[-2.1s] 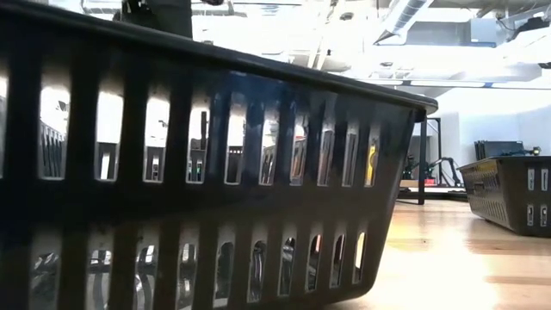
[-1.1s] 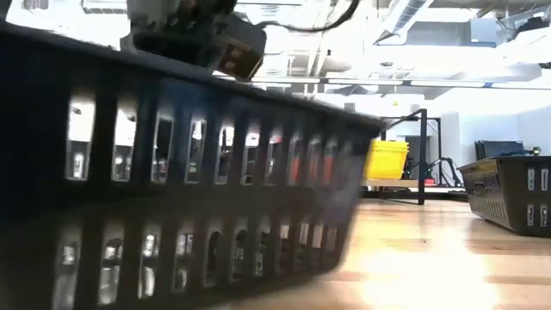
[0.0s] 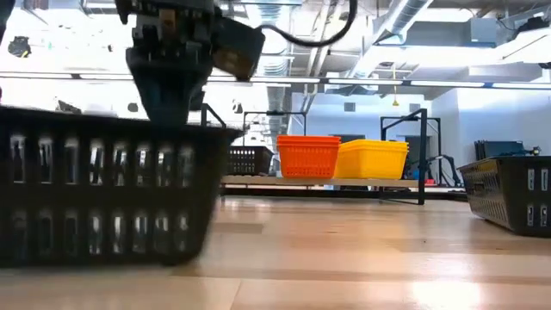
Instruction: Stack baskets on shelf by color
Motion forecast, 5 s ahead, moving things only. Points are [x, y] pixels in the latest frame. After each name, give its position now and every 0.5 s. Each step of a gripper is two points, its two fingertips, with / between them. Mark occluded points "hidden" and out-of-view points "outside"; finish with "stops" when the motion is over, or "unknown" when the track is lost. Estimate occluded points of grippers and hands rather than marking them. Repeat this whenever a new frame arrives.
black plastic basket: [105, 188] [210, 23] [227, 45] [220, 70] [243, 96] [241, 121] [243, 127] [243, 129] [247, 126] [245, 127] [242, 136]
robot's left gripper: [190, 149]/[190, 148] [216, 2]/[216, 2] [225, 20]/[225, 20] [235, 45]/[235, 45] [260, 68]/[260, 68] [261, 97]/[261, 97] [264, 120]/[264, 120] [266, 110]/[266, 110] [270, 97]/[270, 97] [261, 100]/[261, 100] [263, 114]/[263, 114]

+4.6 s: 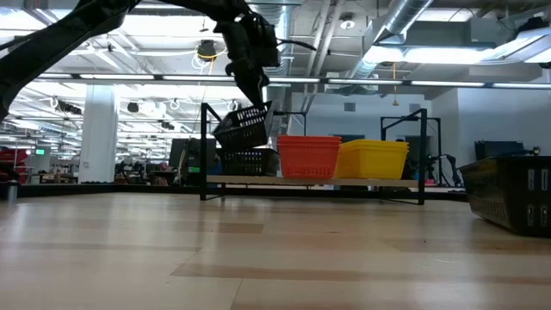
black plastic basket: [244, 128] [241, 138] [241, 139] [242, 144] [243, 146] [243, 152] [244, 155] stops
robot's left gripper: [263, 102]/[263, 102] [262, 114]/[262, 114] [264, 112]/[264, 112] [262, 125]/[262, 125] [265, 125]/[265, 125] [267, 138]/[267, 138] [269, 139]/[268, 138] [270, 119]/[269, 118] [258, 62]/[258, 59] [233, 54]/[233, 51] [230, 60]/[230, 58]
robot's right gripper: outside outside outside outside outside outside outside outside outside [394, 48]/[394, 48] [379, 103]/[379, 103]

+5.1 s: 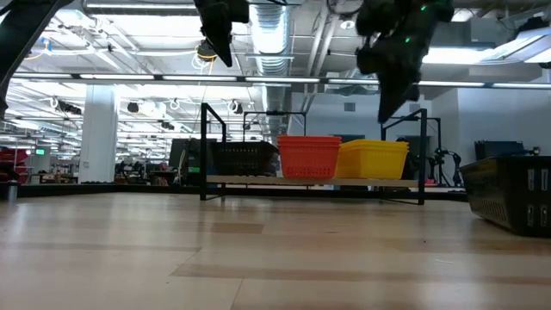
robot's left gripper: [230, 60]/[230, 58] [230, 58]/[230, 56] [208, 35]/[208, 32] [202, 40]/[203, 38] [203, 40]/[203, 38] [203, 40]/[203, 38] [209, 39]/[209, 36] stops
robot's right gripper: [378, 119]/[378, 119] [340, 61]/[341, 62] [387, 48]/[388, 50] [368, 98]/[369, 105] [377, 137]/[372, 139] [370, 141]/[366, 143] [375, 132]/[371, 133] [374, 142]/[370, 143] [376, 152]/[373, 153] [374, 152]/[374, 152] [370, 149]/[370, 149]

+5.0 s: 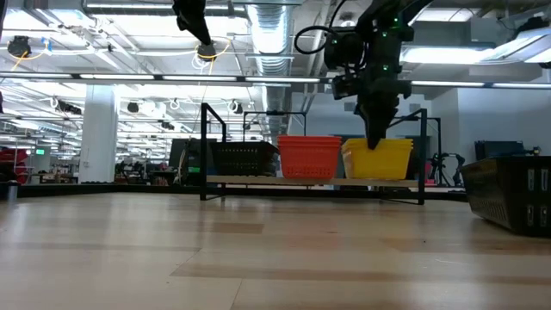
robot's right gripper: [370, 149]/[370, 149] [373, 149]/[371, 149] [370, 138]/[366, 139] [367, 122]/[364, 123] [331, 89]/[329, 92] [321, 92]/[319, 96] [317, 133]/[312, 136] [306, 115]/[302, 118] [305, 119]/[303, 122] [306, 118]/[306, 118] [375, 120]/[375, 121]

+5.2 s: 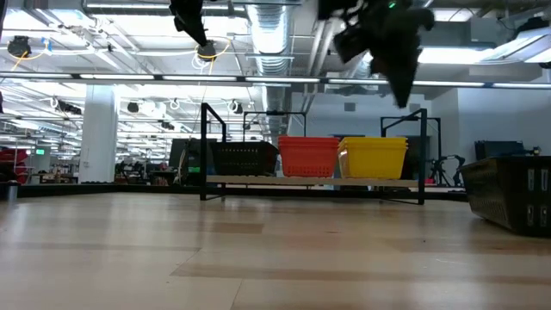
black plastic basket: [519, 195] [519, 195] [519, 195] [519, 195] [513, 195] [509, 195] [509, 195] [509, 195] [509, 195] [522, 196] [416, 124]
robot's right gripper: [407, 106]/[407, 106] [469, 66]/[469, 67] [483, 112]/[483, 116] [497, 144]/[489, 148] [515, 177]/[507, 178] [501, 176]/[496, 178] [517, 151]/[512, 152] [501, 175]/[498, 174] [518, 192]/[515, 190] [509, 194]/[509, 194] [431, 161]/[431, 161]

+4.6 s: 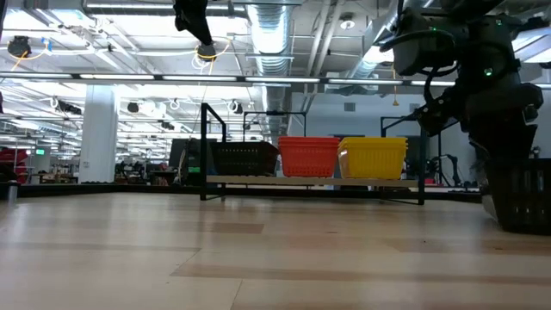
black plastic basket: [525, 196] [389, 105] [312, 49] [278, 51] [268, 77] [293, 102] [331, 53] [369, 38] [374, 33] [379, 36] [362, 27]
robot's left gripper: [208, 39]/[209, 36] [208, 39]/[209, 37] [203, 41]/[204, 38] [199, 42]/[200, 40] [208, 44]/[209, 41] [222, 63]/[224, 61] [228, 52]/[231, 52] [283, 15]/[288, 13] [319, 26]/[323, 24] [331, 2]/outside [332, 3]/outside
robot's right gripper: [506, 194]/[506, 194] [395, 136]/[395, 136] [317, 35]/[317, 35] [273, 53]/[273, 53] [264, 66]/[264, 66] [291, 88]/[291, 88] [333, 40]/[333, 40] [380, 19]/[380, 19] [384, 11]/[384, 11] [388, 15]/[389, 15] [374, 7]/[374, 7]

